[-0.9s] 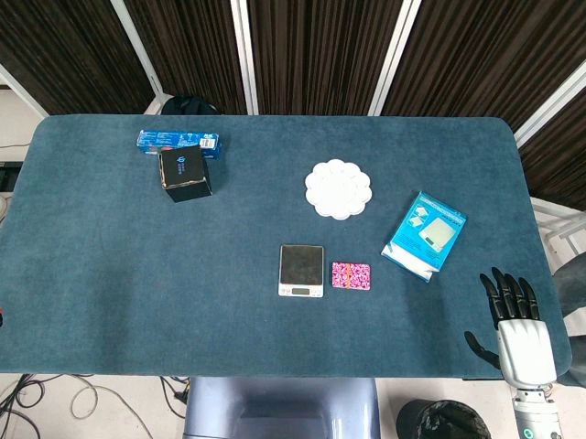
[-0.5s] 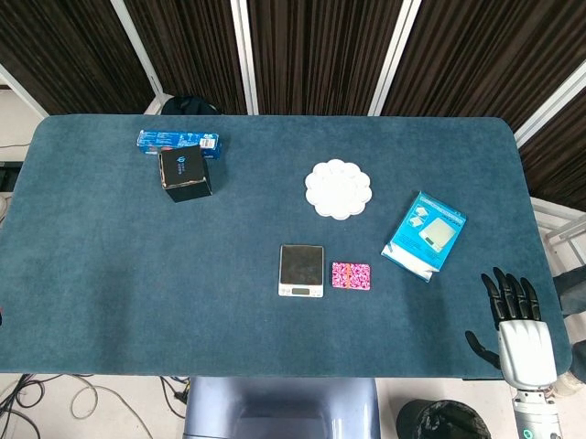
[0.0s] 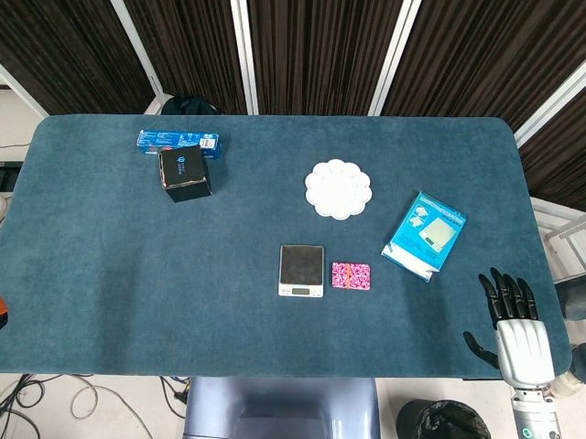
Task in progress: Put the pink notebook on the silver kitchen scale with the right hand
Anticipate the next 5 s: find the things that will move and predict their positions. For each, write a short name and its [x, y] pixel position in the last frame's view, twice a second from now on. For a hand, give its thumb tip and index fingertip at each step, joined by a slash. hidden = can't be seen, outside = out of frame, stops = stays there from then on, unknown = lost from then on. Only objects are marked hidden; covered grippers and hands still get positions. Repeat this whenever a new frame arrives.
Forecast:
pink patterned notebook: [351, 276] [351, 276] [351, 276] [351, 276] [351, 276] [351, 276] [349, 275] [333, 269] [304, 266] [293, 266] [294, 266]
right robot hand: [465, 334]/[481, 275] [426, 329]/[425, 268] [388, 303]/[375, 246] [349, 305]/[336, 251] [348, 299]/[338, 246] [350, 294]/[342, 242] [348, 291]/[343, 239] [334, 286]/[326, 231] [307, 284]/[295, 227] [296, 284]/[283, 228] [298, 284]/[287, 229]

